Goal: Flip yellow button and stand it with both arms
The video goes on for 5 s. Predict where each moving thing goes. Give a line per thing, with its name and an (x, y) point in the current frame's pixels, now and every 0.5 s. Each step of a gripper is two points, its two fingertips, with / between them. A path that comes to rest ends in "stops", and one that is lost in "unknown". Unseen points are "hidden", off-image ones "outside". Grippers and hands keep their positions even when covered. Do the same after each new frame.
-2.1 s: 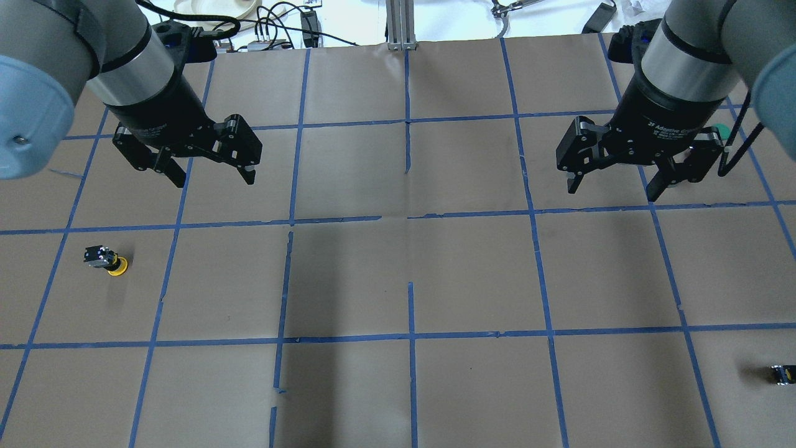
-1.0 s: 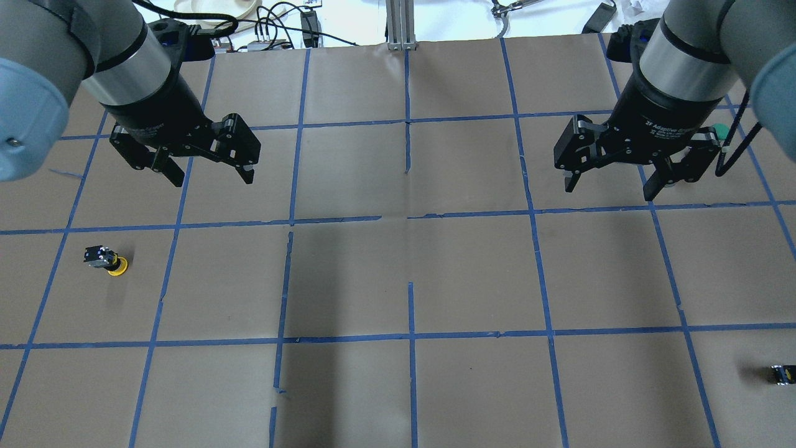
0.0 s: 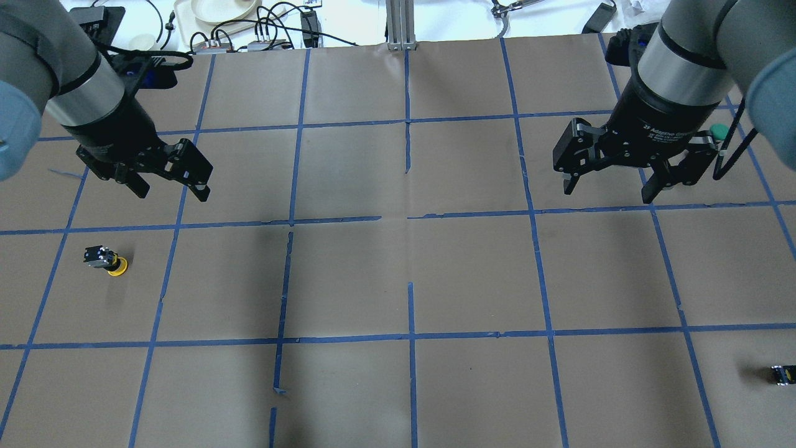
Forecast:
robot's left gripper: (151, 193)/(207, 195) (107, 200)/(149, 211) (81, 201)/(114, 222) (70, 206)/(93, 234) (70, 206)/(89, 238) (69, 211)/(87, 244) (78, 220)/(94, 256) (86, 234)/(97, 272) (94, 233)/(100, 272) (100, 236)/(103, 276) (103, 238)/(105, 275)
robot's right gripper: (570, 189)/(643, 197) (570, 188)/(643, 196) (570, 188)/(642, 196) (570, 189)/(643, 197) (570, 188)/(643, 196) (572, 182)/(645, 191) (575, 190)/(648, 198) (573, 191)/(645, 199) (568, 194)/(637, 202) (565, 182)/(632, 191) (562, 173)/(628, 183)

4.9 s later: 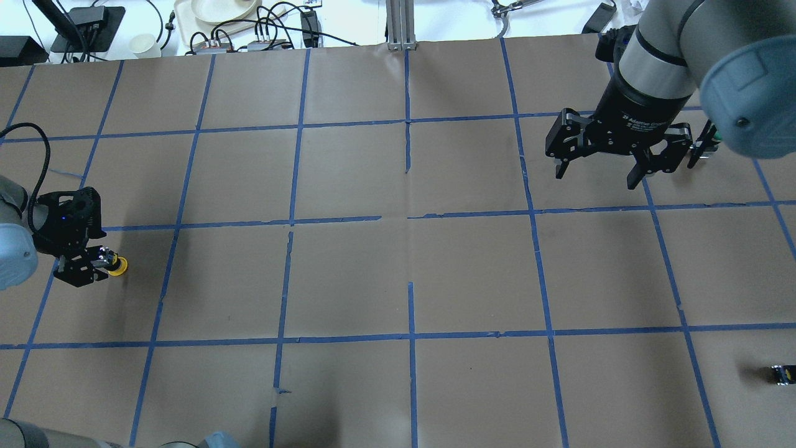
yellow push button: (106, 260) (106, 260) (116, 252) (159, 233) (253, 207) (360, 163) (426, 128) (441, 98) (439, 91) stops
robot's left gripper: (102, 237)/(104, 276) (106, 247)/(107, 267) (109, 243)/(111, 257) (153, 221)/(157, 234) (243, 200)/(249, 206) (359, 159)/(366, 154) (425, 121)/(430, 106) (433, 98)/(436, 80) (433, 94)/(435, 76) stops
robot's right gripper: (562, 174)/(629, 183) (562, 171)/(628, 182) (563, 159)/(629, 171) (560, 143)/(621, 165) (547, 100)/(592, 145) (517, 55)/(541, 117) (487, 42)/(503, 110) (467, 45)/(481, 114) (465, 34)/(478, 110) (467, 46)/(480, 124) (463, 55)/(475, 128)

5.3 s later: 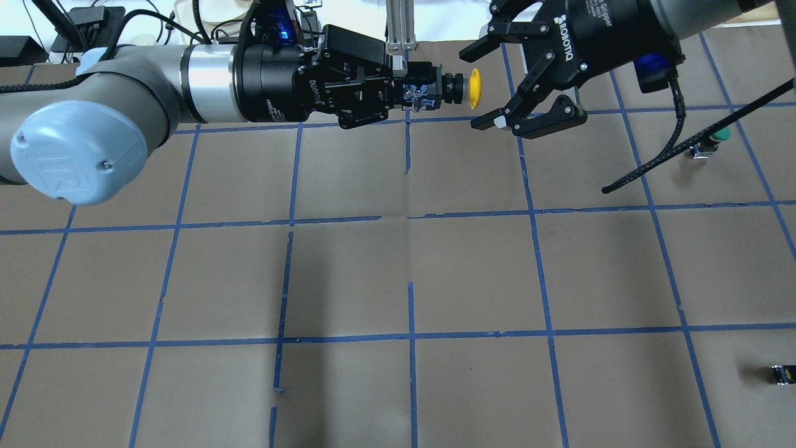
yellow push button: (439, 88) (451, 86) (464, 84) (557, 131) (669, 190) (741, 216) (757, 211) (771, 207) (752, 210) (746, 221) (744, 228)
robot's left gripper: (433, 91)/(435, 73) (432, 93)/(435, 73) (421, 105)/(426, 54) (371, 147)/(399, 116) (280, 158)/(324, 152) (201, 133)/(256, 142) (185, 133)/(244, 138) stops
robot's right gripper: (462, 62)/(472, 123) (462, 74)/(467, 109) (484, 71)/(491, 105) (563, 112)/(581, 140) (666, 160)/(692, 175) (737, 189)/(764, 193) (767, 190)/(791, 187) (770, 185)/(792, 180) (750, 191)/(773, 185) (749, 204)/(771, 199) (744, 213)/(766, 209)

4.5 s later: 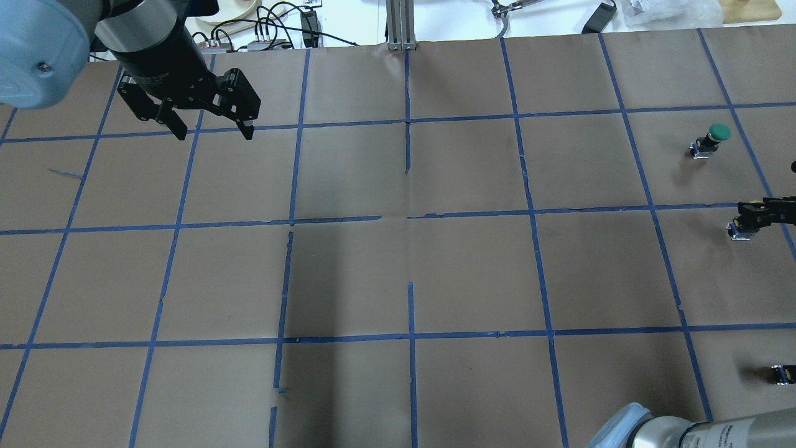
robot's right gripper: (749, 203)/(771, 198) (744, 212)/(767, 208) (745, 217)/(767, 213) (743, 223)/(779, 217) (751, 227)/outside (765, 187)/outside (702, 132)/(768, 147) (571, 140)/(639, 155) (526, 173)/(597, 185) (560, 175)/(632, 187) (575, 174)/(649, 186)

